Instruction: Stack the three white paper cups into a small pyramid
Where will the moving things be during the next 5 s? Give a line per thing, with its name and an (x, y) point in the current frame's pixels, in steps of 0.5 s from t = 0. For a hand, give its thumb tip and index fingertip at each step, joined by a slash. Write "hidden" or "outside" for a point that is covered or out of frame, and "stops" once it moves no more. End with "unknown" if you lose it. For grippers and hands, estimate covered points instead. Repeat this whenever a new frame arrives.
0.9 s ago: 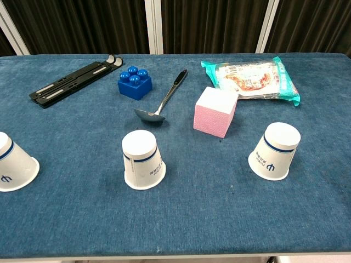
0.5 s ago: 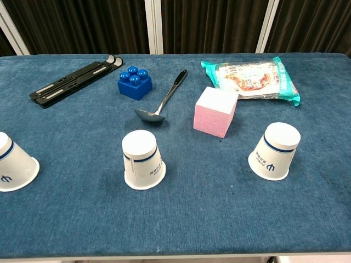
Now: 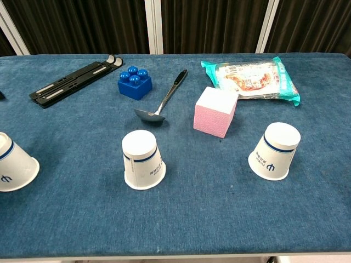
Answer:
white paper cup: (12, 162) (13, 161) (22, 155) (56, 143) (89, 146) (109, 151) (109, 155) stops
white paper cup: (143, 160) (143, 160) (143, 160) (144, 160) (149, 159) (152, 158) stops
white paper cup: (275, 152) (275, 152) (275, 152) (275, 152) (275, 152) (275, 152) (275, 152) (275, 152) (276, 152) (272, 138) (185, 104)
left robot hand: (0, 153)/(4, 98) (0, 164)/(19, 125) (8, 158)/(28, 131) (39, 146)/(66, 120) (76, 150)/(102, 125) (99, 156)/(123, 131) (94, 163)/(127, 126) (48, 133)/(79, 79) (16, 123)/(33, 64) outside outside
right robot hand: outside outside outside outside outside outside outside (350, 140)/(299, 87) (321, 147)/(283, 111) (295, 138)/(266, 111) (210, 98)/(177, 66)

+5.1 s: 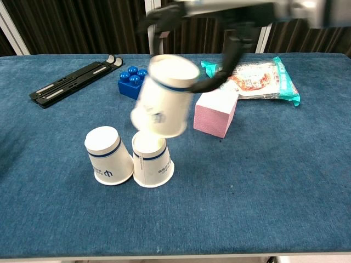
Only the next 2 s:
white paper cup: (165, 97) (117, 109) (116, 115) stops
right robot hand: (190, 89)/(155, 56) (133, 101)/(99, 71) (129, 110)/(87, 79) (136, 97)/(83, 49) outside

